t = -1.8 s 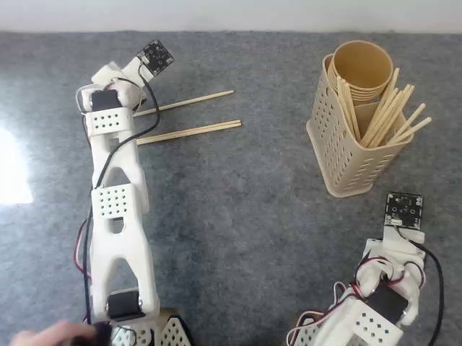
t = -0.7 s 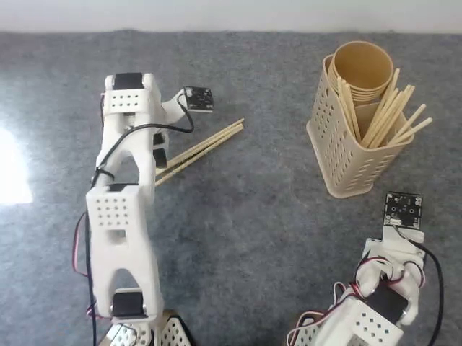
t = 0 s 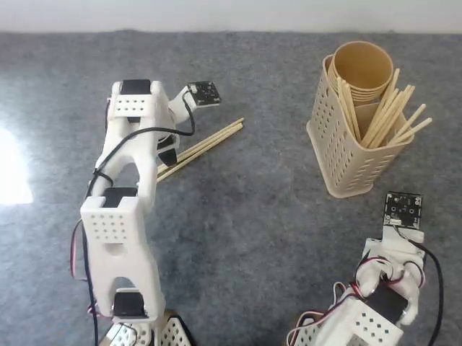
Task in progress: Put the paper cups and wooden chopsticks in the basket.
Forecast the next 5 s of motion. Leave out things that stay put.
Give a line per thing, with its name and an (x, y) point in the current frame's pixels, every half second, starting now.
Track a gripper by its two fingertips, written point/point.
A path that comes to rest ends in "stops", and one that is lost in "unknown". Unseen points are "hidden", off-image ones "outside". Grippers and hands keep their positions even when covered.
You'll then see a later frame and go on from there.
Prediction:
wooden chopstick: (192, 149) (192, 149) (192, 134) (180, 112) (121, 73) (89, 89) (61, 131) (50, 144) (57, 143) (64, 142) (62, 138)
wooden chopstick: (192, 159) (193, 160) (195, 162) (196, 164) (196, 164) (196, 164) (196, 164) (196, 163) (197, 160) (197, 157) (183, 118)
left gripper: (165, 150)/(172, 166) (166, 153)/(173, 169) (164, 140)/(168, 150) (150, 126)/(153, 130) (101, 114)/(106, 116) (86, 139)/(93, 139) (70, 165)/(77, 164) (66, 175)/(73, 173) (71, 174)/(79, 172) (77, 173)/(84, 171) (78, 171)/(85, 168)
right gripper: (388, 229)/(394, 230) (388, 229)/(394, 230) (388, 229)/(394, 230) (379, 224)/(387, 223) (328, 203)/(349, 190) (268, 187)/(282, 163) (229, 170)/(232, 148) (225, 163)/(226, 146) (226, 162)/(227, 150) (227, 161)/(228, 155) (215, 128)/(217, 123)

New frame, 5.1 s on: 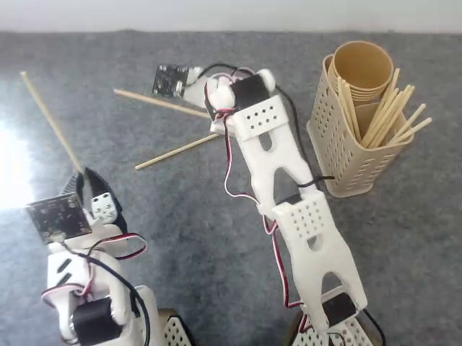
wooden chopstick: (61, 137) (108, 128) (155, 126) (163, 126) (166, 124) (173, 130) (180, 136) (183, 138) (183, 138) (186, 137) (189, 136)
wooden chopstick: (179, 108) (193, 73) (349, 56) (349, 58) (362, 79) (375, 71) (380, 76) (372, 96) (370, 136) (372, 131) (374, 125)
left gripper: (78, 170)/(85, 167) (114, 158)/(122, 156) (152, 146)/(160, 146) (160, 145)/(168, 145) (162, 144)/(171, 144) (171, 153)/(178, 153) (177, 160)/(185, 159) (180, 161)/(187, 161) (180, 161)/(187, 161) (182, 160)/(190, 160) (184, 159)/(192, 159)
right gripper: (212, 120)/(214, 115) (235, 97)/(239, 91) (353, 82)/(362, 80) (350, 92)/(358, 91) (364, 118)/(373, 118) (373, 95)/(382, 95) (373, 106)/(382, 106) (364, 130)/(376, 130) (361, 122)/(384, 121) (369, 105)/(402, 102) (377, 88)/(420, 83)

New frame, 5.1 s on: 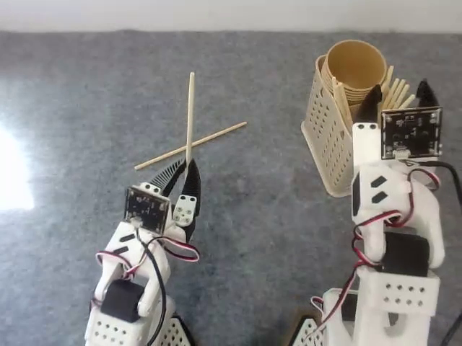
wooden chopstick: (189, 136) (191, 134) (149, 138) (232, 97) (289, 81) (309, 103) (329, 125) (331, 137) (325, 142) (324, 136) (321, 126)
left gripper: (185, 159)/(193, 159) (186, 149)/(196, 149) (145, 141)/(157, 141) (226, 100)/(236, 101) (284, 82)/(292, 85) (308, 100)/(315, 104) (331, 118)/(337, 122) (334, 129)/(340, 134) (325, 136)/(330, 141) (322, 134)/(327, 138) (318, 126)/(324, 130)
right gripper: (378, 84)/(424, 79) (392, 91)/(448, 85) (375, 158)/(432, 154) (370, 197)/(426, 188) (368, 222)/(423, 212) (370, 229)/(423, 220) (373, 235)/(424, 228) stops

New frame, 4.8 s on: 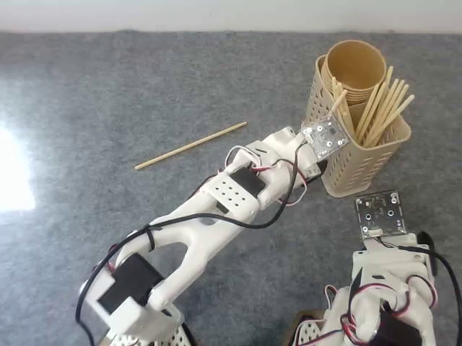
wooden chopstick: (322, 126) (320, 126) (320, 126) (328, 122) (336, 118) (358, 110) (383, 101) (369, 129) (362, 142) stops
left gripper: (318, 126)/(324, 130) (317, 126)/(323, 130) (315, 128)/(320, 132) (323, 123)/(328, 128) (331, 118)/(336, 124) (355, 106)/(362, 112) (383, 92)/(394, 98) (392, 94)/(416, 114) (326, 129)/(348, 154) (223, 143)/(244, 166) (164, 141)/(182, 160)

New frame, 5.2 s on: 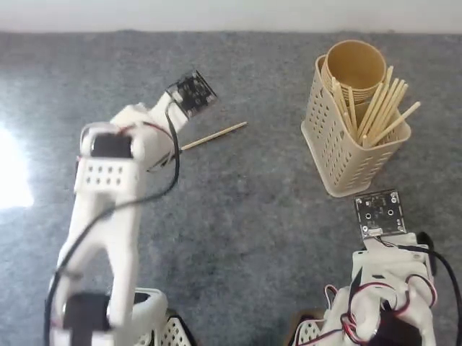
wooden chopstick: (191, 146) (191, 146) (191, 146) (193, 146) (205, 120) (247, 74) (308, 58) (354, 56) (393, 67) (390, 95) (364, 122)
left gripper: (156, 141)/(171, 159) (167, 142)/(180, 156) (174, 144)/(185, 156) (182, 145)/(188, 155) (191, 125)/(194, 130) (225, 87)/(231, 92) (295, 65)/(304, 68) (350, 51)/(360, 56) (387, 66)/(396, 72) (393, 73)/(410, 83) (368, 87)/(391, 104)
right gripper: (374, 238)/(422, 231) (374, 238)/(422, 231) (374, 238)/(422, 231) (374, 238)/(422, 231) (374, 238)/(422, 231) (377, 239)/(427, 235) (381, 240)/(433, 243) (382, 241)/(433, 247) stops

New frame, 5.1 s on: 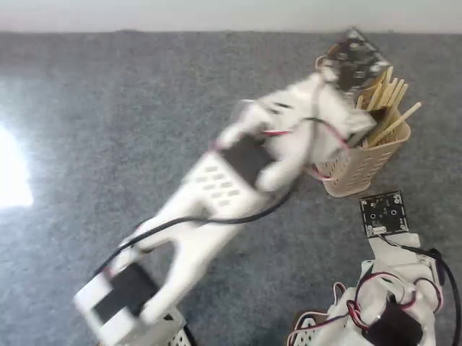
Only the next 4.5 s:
left gripper: (362, 90)/(386, 109) (137, 106)/(173, 115) (99, 170)/(135, 172) (111, 185)/(141, 185) (124, 187)/(147, 185) (133, 209)/(140, 210) (130, 218)/(136, 218) (131, 218)/(137, 218) (136, 217)/(142, 218) (139, 217)/(145, 218)
right gripper: (383, 241)/(433, 248) (384, 238)/(436, 243) (356, 215)/(404, 204) (343, 206)/(378, 197) (336, 203)/(355, 200) (333, 220)/(340, 218) (326, 226)/(332, 225) (340, 225)/(345, 224) (347, 224)/(353, 224) (345, 225)/(351, 225)

